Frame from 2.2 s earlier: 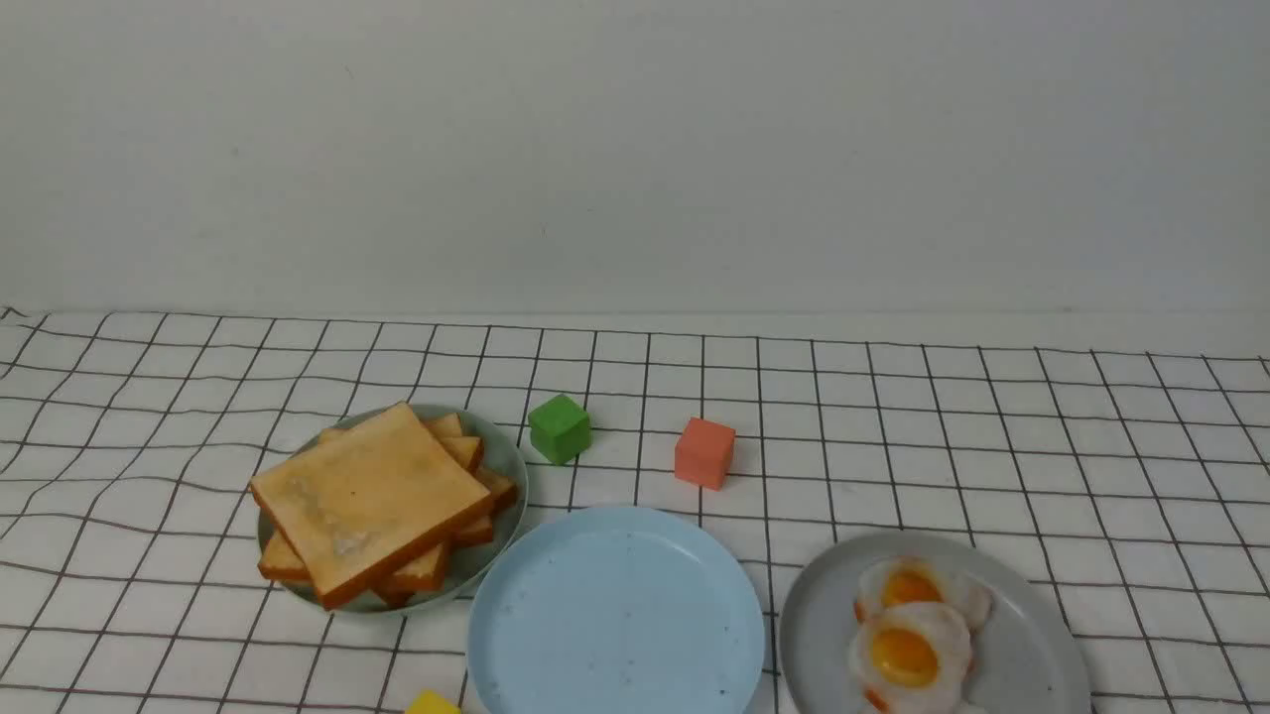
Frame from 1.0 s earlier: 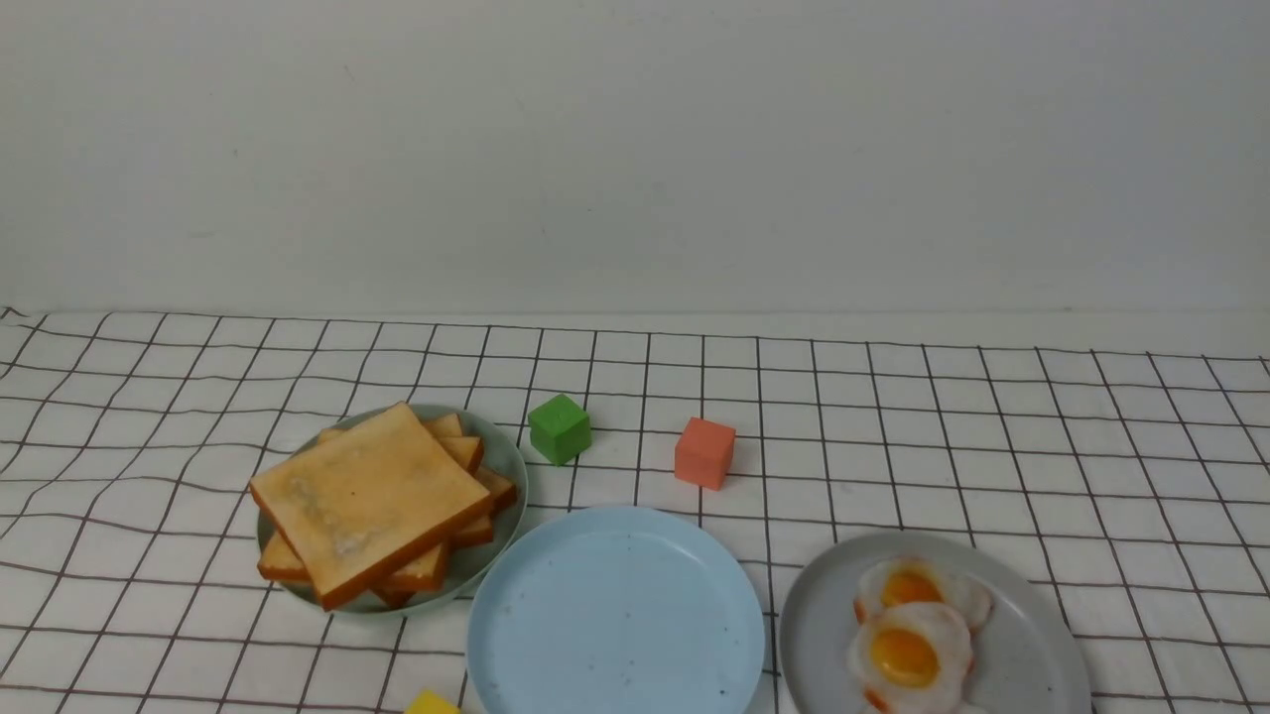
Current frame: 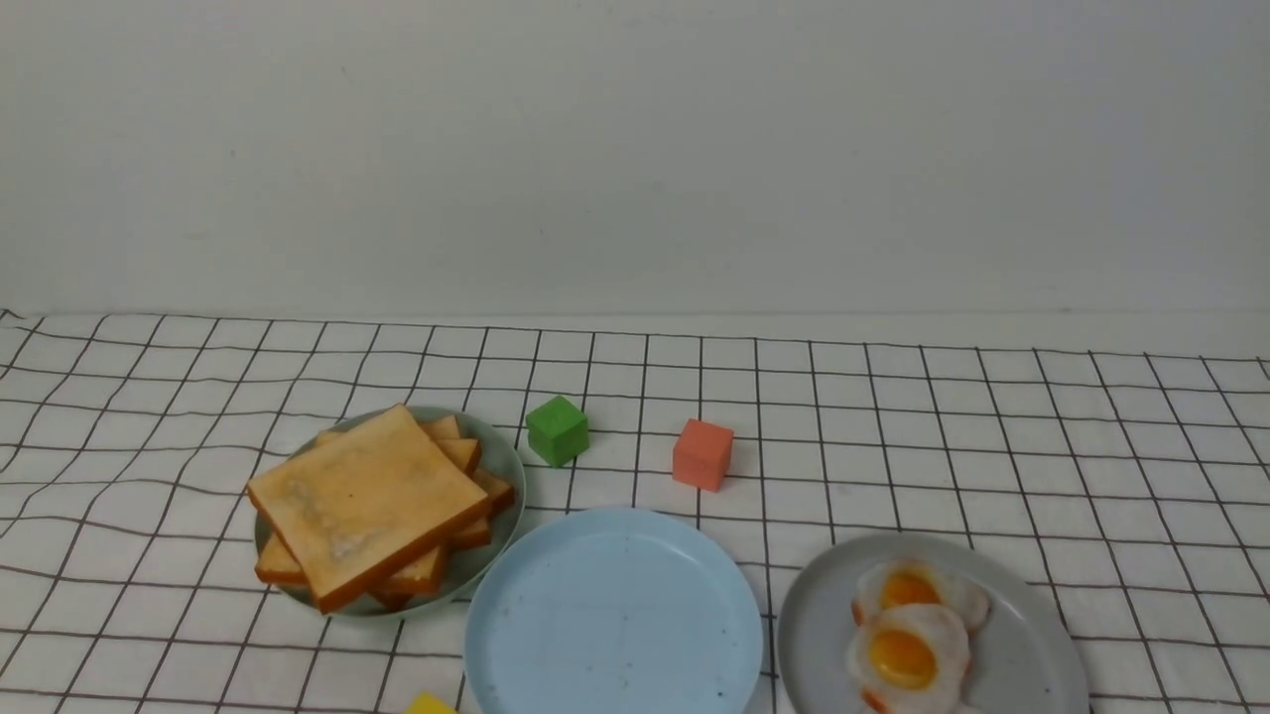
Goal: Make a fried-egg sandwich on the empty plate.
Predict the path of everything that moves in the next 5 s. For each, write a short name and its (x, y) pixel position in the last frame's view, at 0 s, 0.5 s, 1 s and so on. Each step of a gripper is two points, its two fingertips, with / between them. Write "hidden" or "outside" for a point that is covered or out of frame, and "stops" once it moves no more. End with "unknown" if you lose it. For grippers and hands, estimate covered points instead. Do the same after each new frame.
toast slice with grey smudge: (369, 502) (369, 502) (369, 502) (369, 502) (369, 502) (369, 502) (372, 500) (379, 495) (389, 481) (552, 569) (609, 604)
robot's left gripper: outside outside (3, 289)/(55, 255) (185, 440)/(226, 412) (208, 478)/(270, 428) (248, 500)/(299, 458) (274, 499)/(311, 464) (292, 480)/(298, 474) (271, 416)/(277, 412) (526, 504)/(532, 506) (568, 520)/(575, 524)
robot's right gripper: outside outside outside (1217, 459)/(1267, 460) (1216, 477)/(1265, 474) (1211, 474)/(1260, 472) (1208, 451)/(1256, 450) (1210, 459)/(1258, 457) (1211, 471)/(1260, 469) stops

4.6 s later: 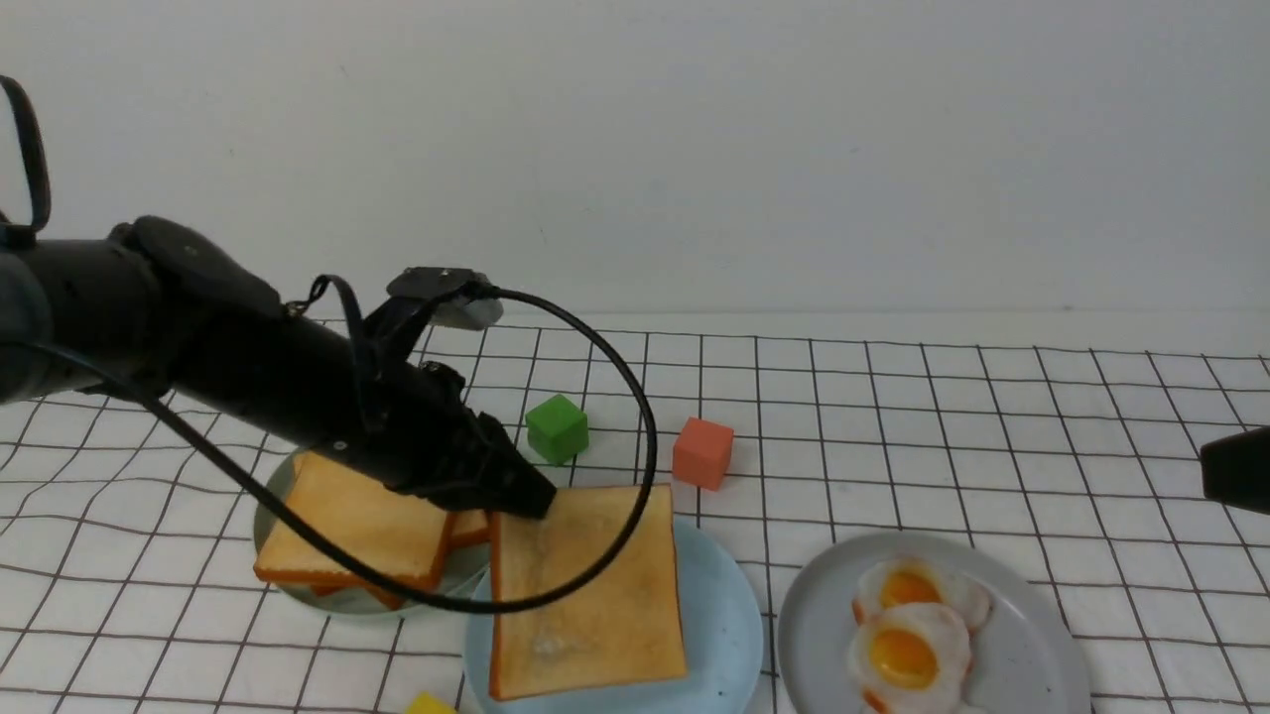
toast slice with grey smudge: (585, 591) (615, 607) (615, 621) stops
fried egg: (909, 656) (909, 656) (909, 656) (908, 656) (906, 655) (905, 655) (901, 656) (901, 656) (894, 658) (893, 630) (853, 593)
robot's left gripper: (537, 502)/(543, 505) (565, 522)/(573, 526) (523, 491)/(575, 520) (457, 408)/(520, 433) (613, 658)/(637, 691) (602, 666)/(602, 666) (602, 671)/(602, 671) (608, 680)/(608, 680) (608, 682)/(608, 682) (537, 645)/(537, 645) (413, 693)/(413, 693)
robot's right gripper: (1209, 470)/(1258, 468) (1207, 474)/(1256, 472) (1108, 545)/(1155, 558) (1024, 601)/(1066, 620) (970, 626)/(1006, 654) (926, 618)/(959, 648) (956, 604)/(989, 635) (931, 637)/(974, 679) (931, 647)/(951, 667) (928, 651)/(939, 662) (896, 529)/(906, 538)

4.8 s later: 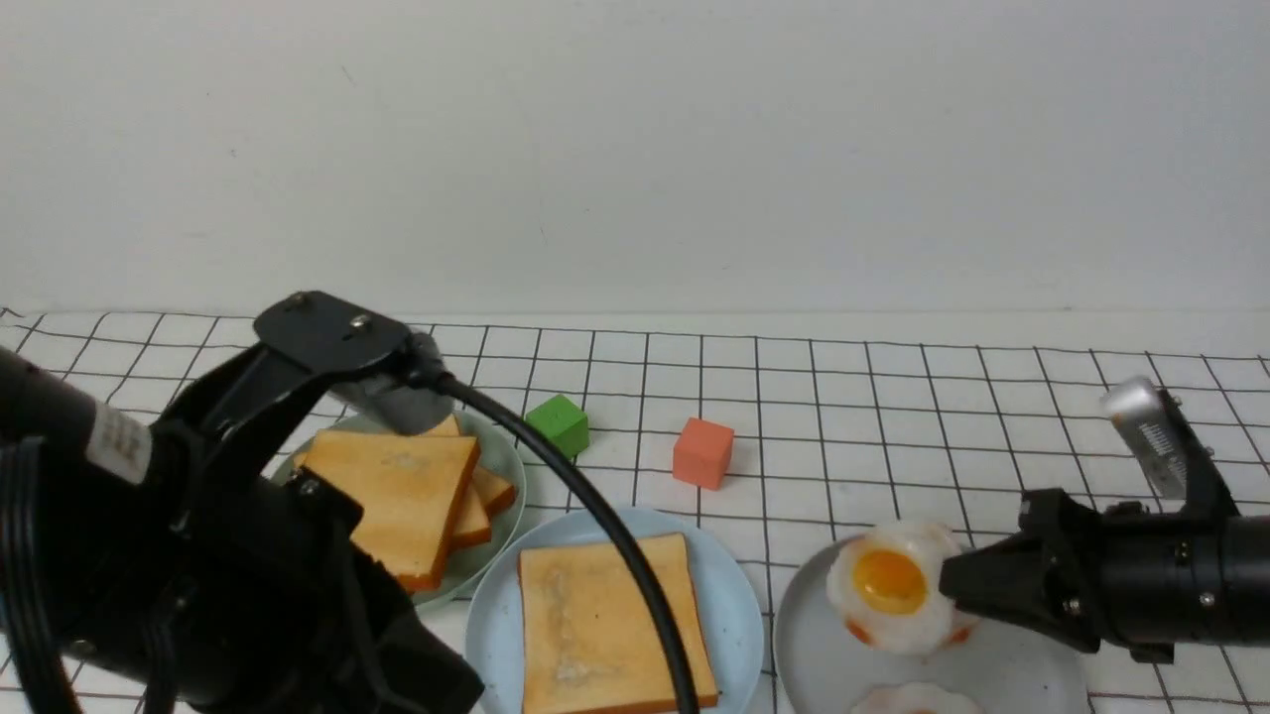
fried egg: (899, 587) (783, 601) (667, 615) (621, 621) (621, 621) (621, 621) (621, 621) (621, 621) (621, 621) hidden hidden
golden toast slice: (369, 510) (369, 510) (369, 510) (369, 510) (371, 509) (373, 508) (379, 504) (458, 466) (603, 528) (610, 603) (611, 609)
robot's left gripper: (461, 696)/(461, 696) (358, 710)/(358, 711) (276, 711)/(278, 712) (364, 528)/(374, 529) (242, 516)/(268, 503) (287, 555)/(346, 525) (298, 548)/(323, 537) (371, 497)/(388, 489) (519, 575)/(536, 565) (522, 647)/(545, 633) outside/(579, 678)
robot's right gripper: (941, 581)/(951, 591) (725, 524)/(736, 530) (631, 594)/(681, 611) (829, 476)/(901, 465) (953, 456)/(1024, 417) (956, 460)/(1027, 421) (956, 474)/(1026, 435) (959, 490)/(1029, 450) (966, 492)/(1035, 450) (978, 508)/(1047, 463) (1017, 434)/(1029, 428)

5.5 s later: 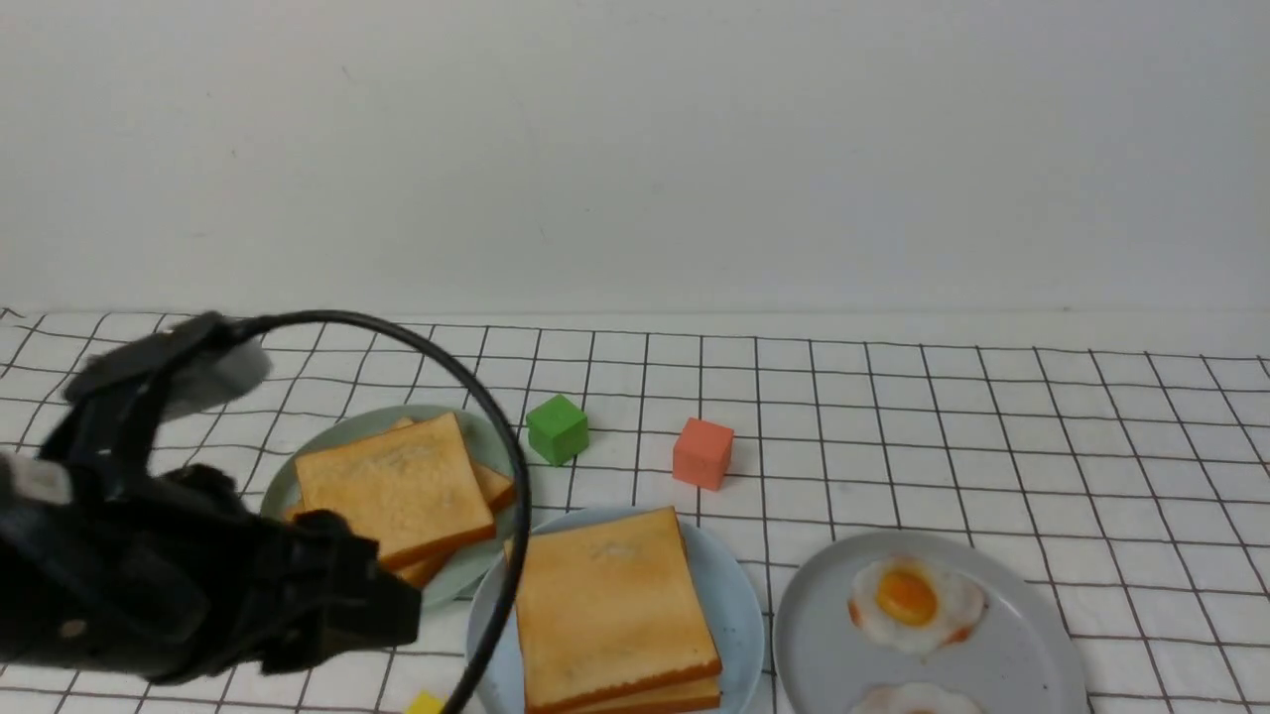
robot's left gripper: (345, 625)/(417, 615) outside outside outside outside outside outside stops

